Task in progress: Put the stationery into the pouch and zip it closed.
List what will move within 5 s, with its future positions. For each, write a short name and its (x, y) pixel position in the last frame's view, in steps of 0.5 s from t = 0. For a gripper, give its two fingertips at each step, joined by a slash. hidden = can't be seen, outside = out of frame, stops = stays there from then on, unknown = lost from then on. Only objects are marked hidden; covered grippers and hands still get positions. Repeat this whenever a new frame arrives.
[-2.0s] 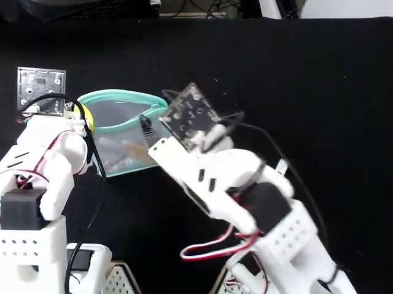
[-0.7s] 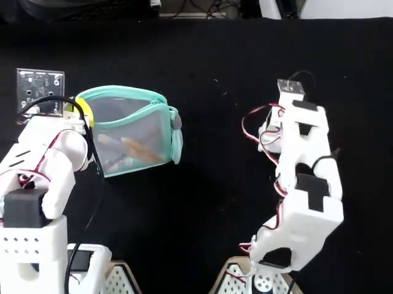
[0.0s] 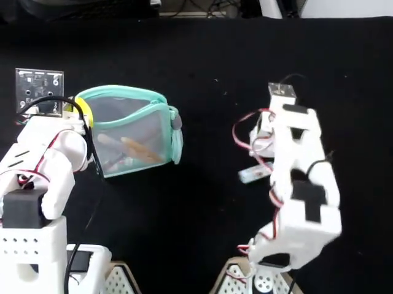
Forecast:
light blue eraser: (256, 173) (252, 171) (252, 171) (254, 172) (254, 172) (254, 172) (254, 172) (254, 172) (255, 170) (264, 162) (274, 156)
right gripper: (265, 164)/(289, 162) (262, 164)/(283, 167) (259, 164)/(280, 168) (260, 161)/(282, 163) (260, 166)/(281, 160) (260, 178)/(277, 160) (259, 180)/(273, 162) (258, 181)/(268, 165) (258, 178)/(266, 166) (264, 170)/(275, 161) (270, 157)/(284, 149)

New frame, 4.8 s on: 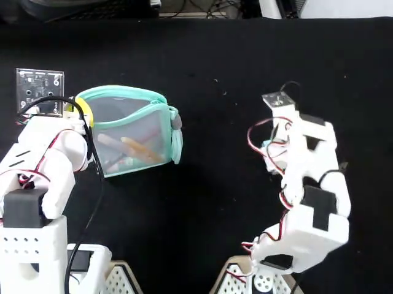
light blue eraser: (274, 154) (274, 159) (273, 159) (268, 156) (268, 117) (195, 85) (158, 77) (134, 70) (123, 85) (130, 99) (136, 113)
right gripper: (272, 162)/(285, 154) (266, 149)/(284, 142) (263, 153)/(280, 146) (261, 148)/(274, 143) (256, 111)/(271, 106) (181, 78)/(199, 70) (143, 67)/(161, 58) (119, 59)/(134, 50) (110, 76)/(124, 67) (131, 91)/(146, 81) (152, 106)/(167, 94)

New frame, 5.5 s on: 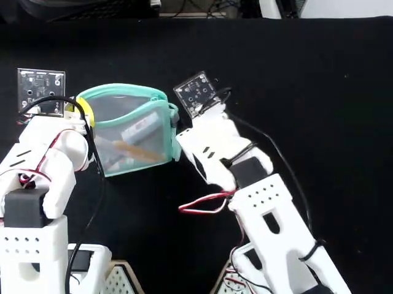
light blue eraser: (142, 127) (141, 128) (140, 128) (139, 130) (140, 134) (140, 134) (139, 134) (138, 137) (135, 141) (132, 142) (125, 145)
left gripper: (73, 99)/(77, 97) (72, 99)/(77, 97) (72, 99)/(76, 97) (73, 97)/(77, 96) (82, 96)/(86, 95) stops
right gripper: (174, 121)/(189, 108) (167, 127)/(178, 115) (162, 128)/(171, 118) (164, 130)/(172, 120) (170, 141)/(180, 131) (171, 142)/(189, 123) (173, 128)/(188, 112) (173, 119)/(183, 109) (170, 122)/(177, 114) (164, 120)/(171, 114) (160, 113)/(166, 107)

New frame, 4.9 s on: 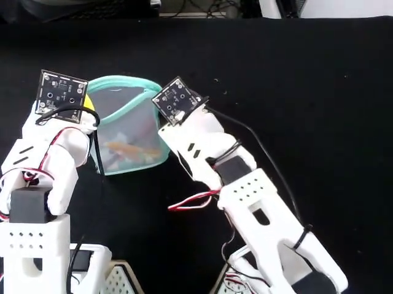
mint mesh zipper pouch: (127, 124) (128, 125) (129, 127) (129, 126) (131, 123) (125, 120) (123, 124) (122, 133) (121, 136) (116, 135) (116, 134)
light blue eraser: (126, 145) (124, 147) (120, 150) (117, 153) (116, 150) (115, 151) (117, 156) (119, 164) hidden hidden hidden
left gripper: (81, 93)/(85, 92) (82, 94)/(86, 93) (76, 88)/(81, 87) (73, 86)/(84, 85) (76, 83)/(98, 80) (27, 102)/(53, 95) (81, 111)/(89, 110) (85, 100)/(93, 99) (92, 108)/(105, 111) (103, 126)/(125, 140) (108, 131)/(132, 144)
right gripper: (158, 113)/(165, 107) (166, 116)/(174, 108) (172, 123)/(182, 114) (170, 113)/(181, 104) (161, 89)/(171, 81) (153, 76)/(162, 68) (146, 91)/(155, 82) (133, 115)/(143, 105) stops

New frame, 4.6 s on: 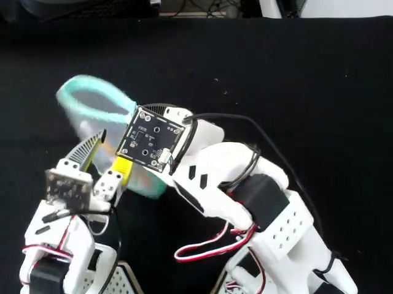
mint mesh zipper pouch: (115, 135) (116, 134) (116, 133) (118, 132) (125, 130) (131, 127) (141, 134) (160, 166) (164, 166) (168, 167) (172, 176)
light blue eraser: hidden hidden hidden (113, 162) hidden hidden hidden (172, 197) (174, 198) (175, 198) hidden
left gripper: (105, 130)/(129, 146) (108, 131)/(133, 144) (112, 132)/(137, 142) (113, 132)/(139, 140) (107, 128)/(133, 134) (102, 125)/(128, 128) (97, 122)/(123, 123) (99, 124)/(124, 125) (110, 133)/(135, 140) (121, 142)/(146, 154) (126, 157)/(150, 172)
right gripper: (131, 117)/(141, 105) (134, 115)/(143, 103) (136, 112)/(145, 100) (138, 110)/(147, 98) (142, 111)/(151, 99) (145, 112)/(154, 100) (148, 114)/(157, 101) (149, 117)/(158, 104) (154, 123)/(164, 110) (160, 130)/(171, 116) (170, 153)/(179, 139)

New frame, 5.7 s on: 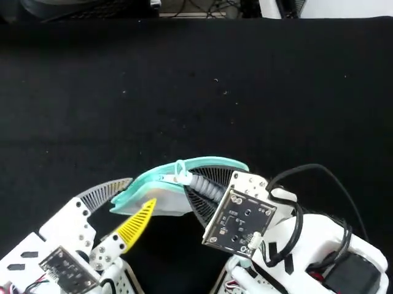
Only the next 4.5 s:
mint mesh zipper pouch: (179, 189) (180, 194) (181, 198) (180, 205) (179, 206) (177, 202) (174, 192) (172, 192) (170, 194) (168, 196)
left gripper: (132, 179)/(156, 198) (136, 182)/(159, 202) (141, 185)/(163, 205) (138, 191)/(160, 214) (141, 192)/(165, 219) (143, 189)/(159, 209) (133, 191)/(142, 199) (124, 192)/(142, 206) (113, 190)/(140, 210) (104, 190)/(132, 209)
right gripper: (184, 184)/(190, 170) (190, 192)/(195, 178) (196, 200)/(201, 186) (198, 210)/(202, 195) (190, 211)/(195, 196) (186, 208)/(192, 192) (171, 167)/(176, 148) (162, 153)/(166, 135) (156, 153)/(159, 136) (152, 160)/(154, 144)

